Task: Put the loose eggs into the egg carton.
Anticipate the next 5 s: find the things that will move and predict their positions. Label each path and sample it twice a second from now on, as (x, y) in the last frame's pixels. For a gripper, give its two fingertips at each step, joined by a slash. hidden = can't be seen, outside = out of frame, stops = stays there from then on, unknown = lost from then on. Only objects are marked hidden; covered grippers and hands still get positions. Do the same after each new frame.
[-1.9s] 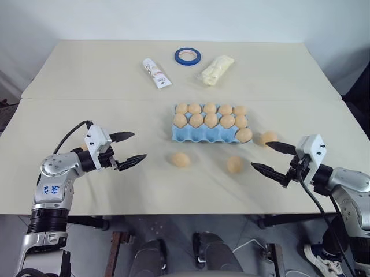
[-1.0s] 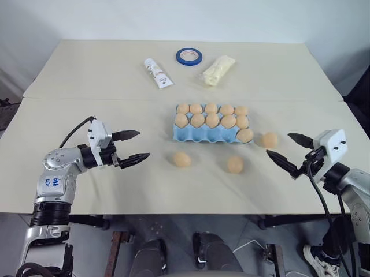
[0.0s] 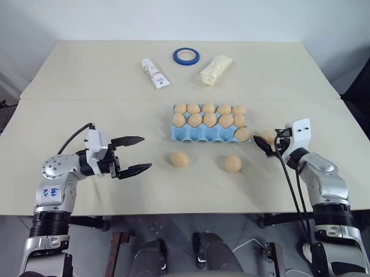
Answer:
brown egg: (268, 138) (269, 130) (236, 126) (228, 131) (228, 133) (228, 133) (228, 133) (228, 133) (228, 133) hidden hidden
brown egg: (234, 164) (234, 164) (234, 164) (234, 164) (234, 164) (234, 164) (234, 164) (234, 164) (235, 140) (215, 126) (211, 129)
left gripper: (145, 139)/(152, 164) (142, 139)/(151, 164) (144, 137)/(152, 163) (146, 135)/(154, 161) (143, 137)/(151, 162) (138, 139)/(145, 164) (137, 142)/(142, 169) (136, 144)/(142, 171) (135, 143)/(142, 170) (134, 140)/(142, 167) (132, 138)/(141, 165)
right gripper: (275, 129)/(253, 136) (277, 125)/(255, 129) (243, 121)/(224, 127) (230, 116)/(212, 129) (245, 130)/(227, 145) (270, 152)/(254, 170) (249, 150)/(232, 166) (239, 154)/(224, 166) (241, 132)/(225, 141) (221, 120)/(206, 129) (226, 121)/(210, 134)

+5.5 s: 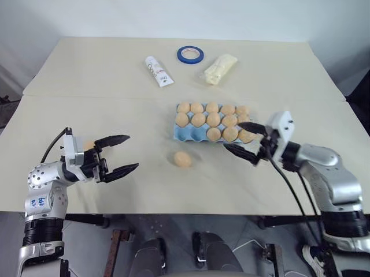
brown egg: (181, 159) (181, 159) (181, 159) (181, 159) (183, 159) (186, 157) (193, 119) (198, 121) (199, 132) stops
left gripper: (130, 137)/(139, 164) (120, 142)/(131, 169) (146, 137)/(157, 164) (171, 143)/(183, 166) (183, 147)/(193, 164) (191, 147)/(200, 160) (197, 109)/(209, 119) (202, 112)/(213, 121) (200, 113)/(217, 127) (164, 139)/(180, 156) (133, 146)/(151, 160)
right gripper: (238, 124)/(223, 144) (255, 146)/(247, 170) (254, 148)/(246, 172) (257, 148)/(250, 173) (260, 150)/(251, 174) (262, 151)/(253, 175) (261, 153)/(251, 176) (261, 156)/(250, 178) (267, 156)/(253, 178) (269, 151)/(258, 174) (267, 146)/(257, 170)

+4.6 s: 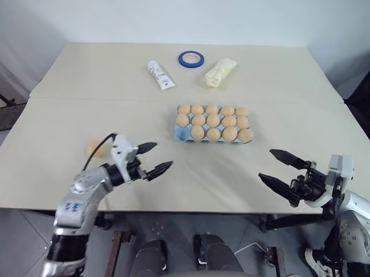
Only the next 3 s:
brown egg: (97, 149) (96, 149) (96, 149) (96, 149) (101, 150) (153, 116) (178, 128)
left gripper: (157, 144)/(173, 162) (129, 146)/(147, 159) (109, 144)/(130, 152) (90, 142)/(112, 145) (98, 143)/(114, 145) (162, 109)/(170, 116) (187, 121)/(192, 130)
right gripper: (269, 150)/(258, 174) (266, 146)/(256, 169) (263, 143)/(255, 167) (261, 141)/(253, 164) (260, 143)/(251, 166) (264, 144)/(254, 166) (272, 151)/(259, 173)

